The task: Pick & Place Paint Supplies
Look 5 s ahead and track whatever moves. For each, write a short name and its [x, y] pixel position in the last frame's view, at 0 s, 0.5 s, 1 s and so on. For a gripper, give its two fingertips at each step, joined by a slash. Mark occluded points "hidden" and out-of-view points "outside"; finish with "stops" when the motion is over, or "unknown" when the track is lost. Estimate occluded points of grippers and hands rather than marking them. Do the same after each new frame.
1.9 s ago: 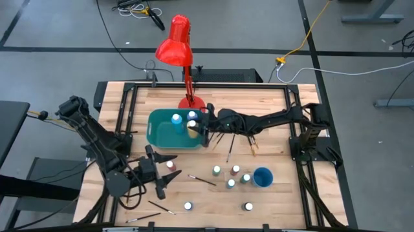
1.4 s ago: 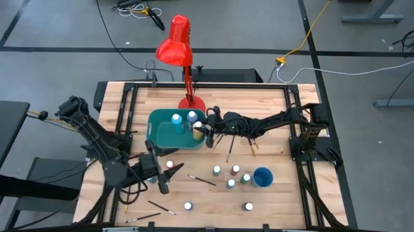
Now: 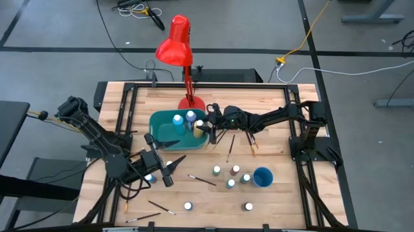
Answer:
robot's left gripper: [180, 141]/[187, 155] [178, 138]/[185, 151] [183, 150]/[188, 163] [185, 152]/[186, 162] [179, 149]/[182, 158] [170, 155]/[175, 168] [167, 156]/[175, 166] [169, 158]/[176, 169] [167, 160]/[174, 170] [169, 162]/[174, 170] [169, 164]/[173, 169]
robot's right gripper: [197, 127]/[198, 120] [196, 128]/[198, 118] [197, 129]/[198, 118] [202, 146]/[202, 133] [205, 154]/[204, 142] [209, 163]/[207, 151] stops

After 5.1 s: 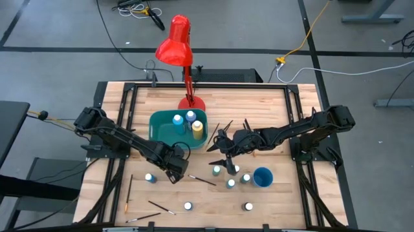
robot's left gripper: [169, 163]/[173, 169] [173, 163]/[177, 169] [168, 142]/[172, 148] [164, 129]/[168, 135] [166, 131]/[170, 137] [167, 124]/[170, 129] [166, 121]/[171, 128] [163, 118]/[168, 126] [155, 141]/[162, 150] [143, 171]/[151, 179] [144, 175]/[152, 182]

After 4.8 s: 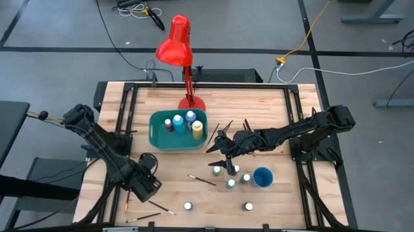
robot's left gripper: [143, 174]/[151, 180] [144, 176]/[153, 182] [148, 178]/[156, 185] [143, 175]/[150, 181] [148, 174]/[153, 178] [148, 171]/[155, 178] [147, 175]/[152, 179] [154, 173]/[158, 177] [167, 150]/[170, 155] [169, 134]/[172, 139] [168, 136]/[171, 141]

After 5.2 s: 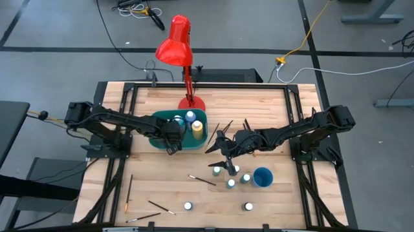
small green paint bottle: [216, 171] [216, 171] [216, 171] [216, 171] [216, 171] [216, 171] [215, 170] [207, 164] [194, 147] [197, 140] [198, 138]
robot's left gripper: [168, 135]/[171, 140] [165, 135]/[170, 143] [160, 125]/[165, 133] [171, 135]/[174, 145] [187, 159]/[188, 168] [191, 159]/[191, 170] stops
robot's right gripper: [208, 166]/[205, 154] [209, 167]/[205, 154] [210, 169]/[207, 157] [218, 167]/[215, 155] [218, 165]/[218, 152] [215, 173]/[214, 162] [214, 172]/[214, 162] [207, 168]/[206, 163] [193, 140]/[194, 134] [196, 139]/[197, 134] [196, 137]/[198, 132]

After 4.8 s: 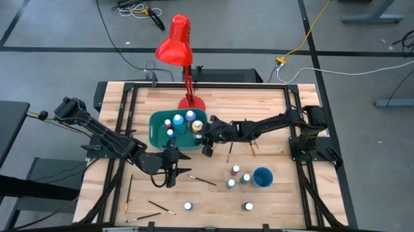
robot's left gripper: [191, 159]/[192, 169] [191, 159]/[192, 169] [191, 159]/[192, 169] [191, 159]/[192, 169] [191, 159]/[192, 169] [191, 159]/[191, 170] [190, 171]/[190, 181] [197, 194]/[194, 204] [195, 198]/[194, 209] [190, 199]/[189, 211] [193, 201]/[191, 213]
robot's right gripper: [197, 137]/[198, 132] [199, 136]/[201, 131] [198, 133]/[201, 128] [197, 134]/[199, 130] [194, 138]/[197, 130] [194, 138]/[197, 130] [198, 146]/[200, 136] [218, 160]/[216, 150] [224, 169]/[221, 159] stops

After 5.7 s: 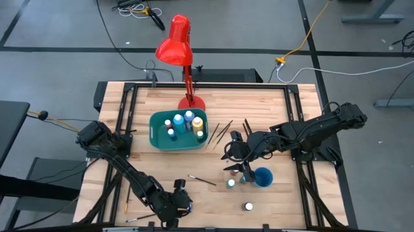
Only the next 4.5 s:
small dark blue paint bottle: [188, 206] [191, 197] [193, 187] [188, 163] [189, 142] hidden hidden hidden [189, 134] [189, 134]
robot's left gripper: [192, 202]/[191, 212] [195, 201]/[194, 208] [198, 184]/[199, 190] [191, 158]/[191, 165] [191, 136]/[193, 142] [194, 130]/[196, 136] [193, 132]/[195, 135] [195, 132]/[196, 134] [193, 134]/[194, 136] [192, 140]/[192, 143]
robot's right gripper: [224, 170]/[221, 160] [224, 170]/[221, 160] [224, 170]/[221, 160] [224, 170]/[221, 160] [223, 167]/[221, 158] [223, 167]/[221, 158] [223, 167]/[221, 158] [224, 167]/[222, 158] [231, 166]/[229, 156] [232, 171]/[229, 162]

